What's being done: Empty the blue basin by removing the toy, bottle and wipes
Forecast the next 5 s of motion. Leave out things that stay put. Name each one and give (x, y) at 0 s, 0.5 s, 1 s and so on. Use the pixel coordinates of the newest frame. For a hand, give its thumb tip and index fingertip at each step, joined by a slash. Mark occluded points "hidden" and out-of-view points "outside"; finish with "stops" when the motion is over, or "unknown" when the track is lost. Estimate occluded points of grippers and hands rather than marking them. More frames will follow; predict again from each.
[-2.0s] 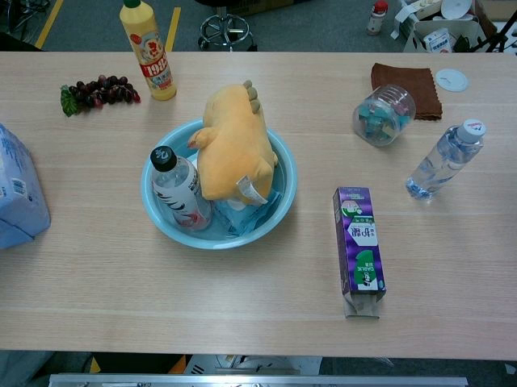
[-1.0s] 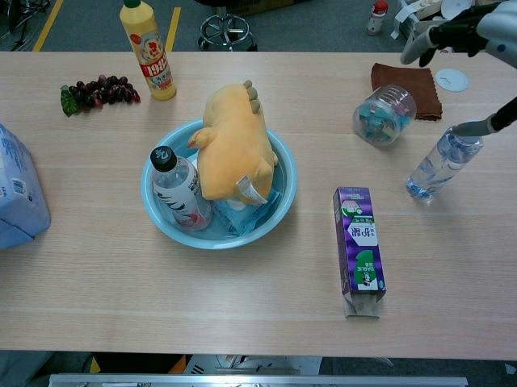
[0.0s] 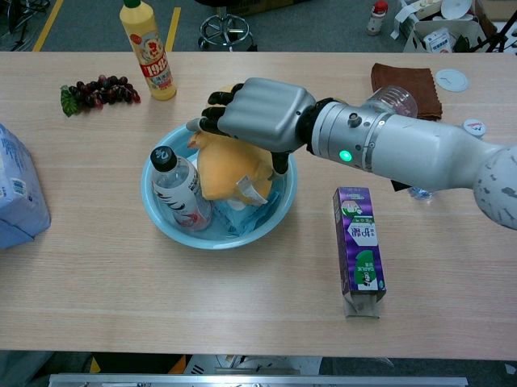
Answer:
yellow plush toy: (234, 144) (240, 137) (291, 71) (328, 78) (307, 92) (307, 99) stops
left robot hand: outside outside outside outside outside outside outside (23, 196)/(54, 104) (103, 206)/(137, 121) (142, 208)/(172, 129) (168, 206)/(197, 138)
right robot hand: (271, 178)/(187, 127) (262, 163)/(200, 124) (303, 93)/(258, 41) (335, 97)/(301, 35) (332, 102)/(289, 27) (322, 128)/(266, 49) (333, 128)/(279, 50) (391, 72)/(370, 0) (424, 67)/(417, 0) (445, 70)/(440, 0) (460, 70)/(458, 0)

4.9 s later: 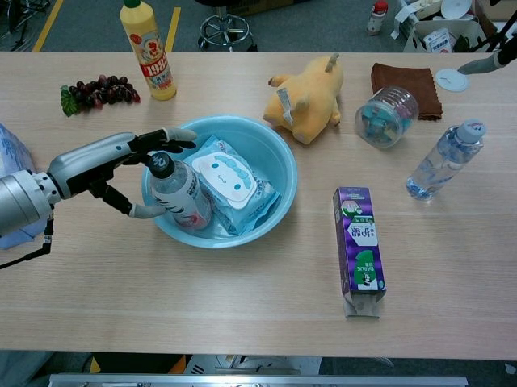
clear bottle with black cap: (179, 192) (185, 182) (172, 161) (117, 103) (65, 87) (60, 115) (64, 127) stops
left robot hand: (165, 210)/(195, 136) (182, 192)/(201, 145) (173, 169)/(188, 129) (118, 110)/(130, 65) (69, 92)/(75, 52) (63, 117)/(65, 84) (66, 130)/(65, 84) (45, 119)/(39, 47) outside outside outside
right robot hand: (459, 70)/(456, 0) (466, 68)/(466, 0) (470, 65)/(471, 0) (468, 69)/(469, 0) (456, 77)/(454, 0) (452, 81)/(448, 0) (454, 79)/(449, 0) (435, 83)/(406, 0) (367, 106)/(301, 27) (283, 143)/(200, 85) (255, 152)/(170, 118)

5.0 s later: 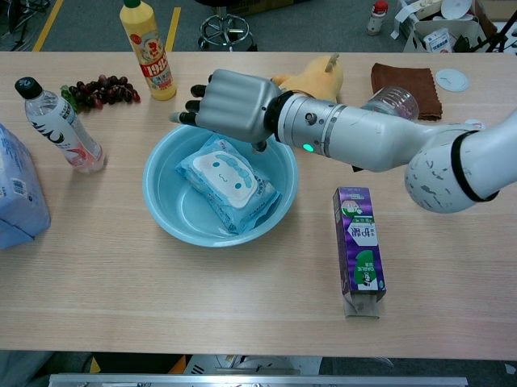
blue pack of wet wipes: (229, 184) (229, 184) (229, 184) (229, 184) (227, 183) (229, 181) (238, 185) (243, 189) (242, 191) (234, 176) (229, 126)
blue plastic basin: (221, 181) (221, 181) (221, 181) (221, 181) (217, 179) (217, 179) (228, 181) (236, 183) stops
right robot hand: (255, 152)/(170, 118) (242, 168)/(174, 154) (245, 177)/(177, 174) (243, 181)/(180, 185) (234, 177)/(191, 186) (238, 170)/(191, 179) (241, 168)/(205, 179) (245, 171)/(213, 182) (248, 170)/(215, 179) (251, 157)/(217, 156) (263, 119)/(229, 100)

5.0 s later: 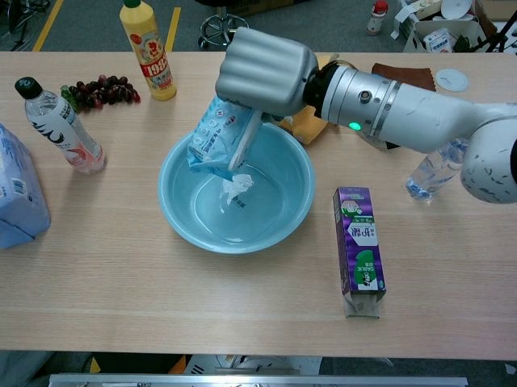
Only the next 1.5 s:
blue pack of wet wipes: (229, 126) (313, 76) (372, 102) (363, 121)
clear plastic jar with teal clips: (387, 117) (387, 117) (387, 117) (420, 110)
right robot hand: (263, 119)/(229, 100) (349, 68)/(317, 34) (406, 94)/(376, 62) (423, 72)/(393, 19)

